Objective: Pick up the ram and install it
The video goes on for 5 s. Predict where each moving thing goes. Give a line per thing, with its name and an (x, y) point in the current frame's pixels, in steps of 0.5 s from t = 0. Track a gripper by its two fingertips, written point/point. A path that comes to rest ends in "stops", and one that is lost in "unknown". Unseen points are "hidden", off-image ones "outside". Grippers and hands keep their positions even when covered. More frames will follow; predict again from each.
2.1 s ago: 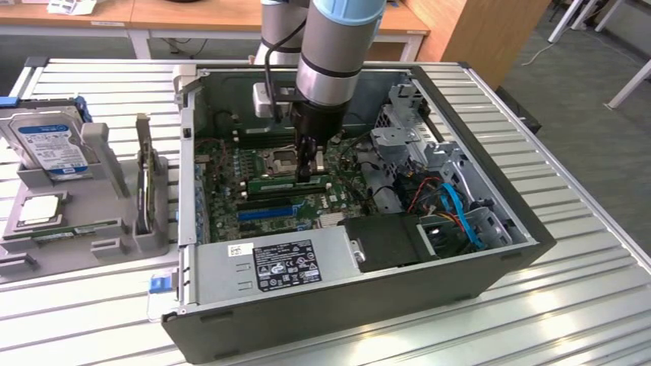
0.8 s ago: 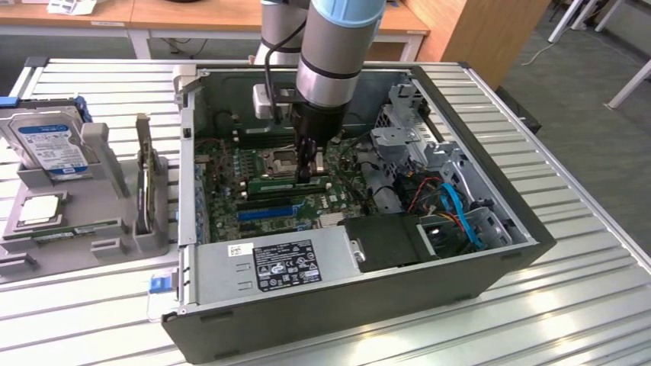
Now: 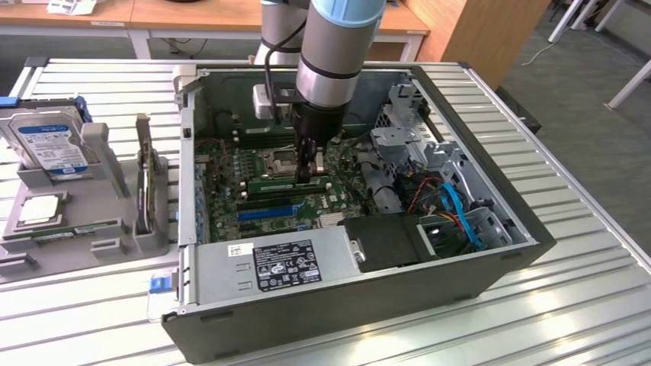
black robot gripper: (303, 183)/(303, 180) (303, 183)/(303, 180) (303, 183)/(303, 180) (303, 183)/(303, 180) (303, 184)/(303, 181) (304, 185)/(303, 180) (304, 187)/(303, 179) (304, 186)/(303, 178) (304, 184)/(303, 175) (305, 180)/(304, 171) (306, 174)/(305, 166)

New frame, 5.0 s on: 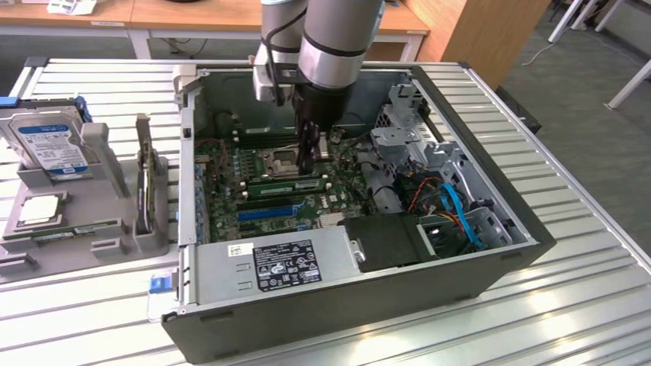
black robot gripper: (306, 174)/(305, 166) (307, 169)/(306, 161) (308, 163)/(307, 155) (308, 157)/(307, 148) (311, 147)/(309, 139) (312, 137)/(310, 129) stops

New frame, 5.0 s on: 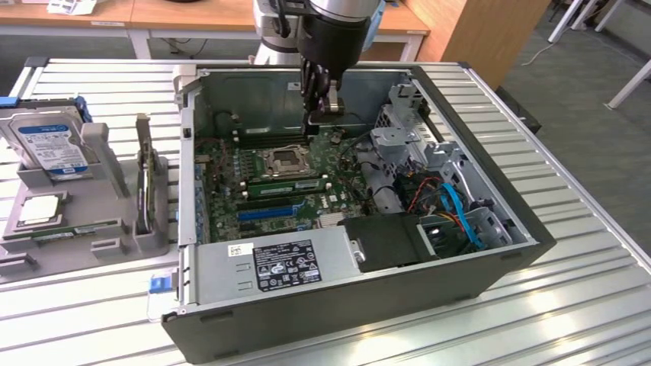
black robot gripper: (312, 135)/(311, 131) (312, 135)/(311, 131) (313, 135)/(312, 131) (316, 135)/(315, 131) (320, 134)/(319, 130) (325, 134)/(324, 130) (328, 134)/(327, 130) stops

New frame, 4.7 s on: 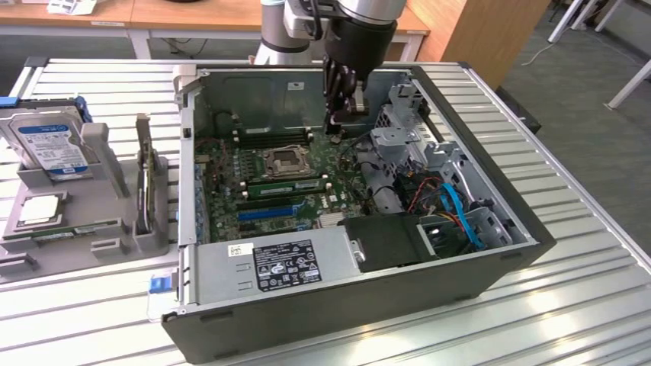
black robot gripper: (333, 134)/(332, 130) (332, 137)/(331, 133) (332, 140)/(331, 136) (331, 142)/(330, 138) (331, 143)/(330, 139) (330, 145)/(329, 141) (330, 147)/(329, 142) stops

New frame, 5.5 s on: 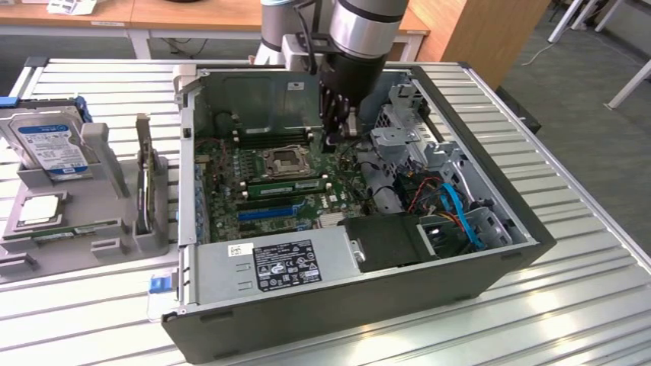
black robot gripper: (329, 153)/(328, 148) (328, 154)/(327, 150) (328, 155)/(327, 151) (328, 157)/(327, 153) (327, 158)/(326, 154) (327, 160)/(325, 156) (326, 161)/(325, 157) stops

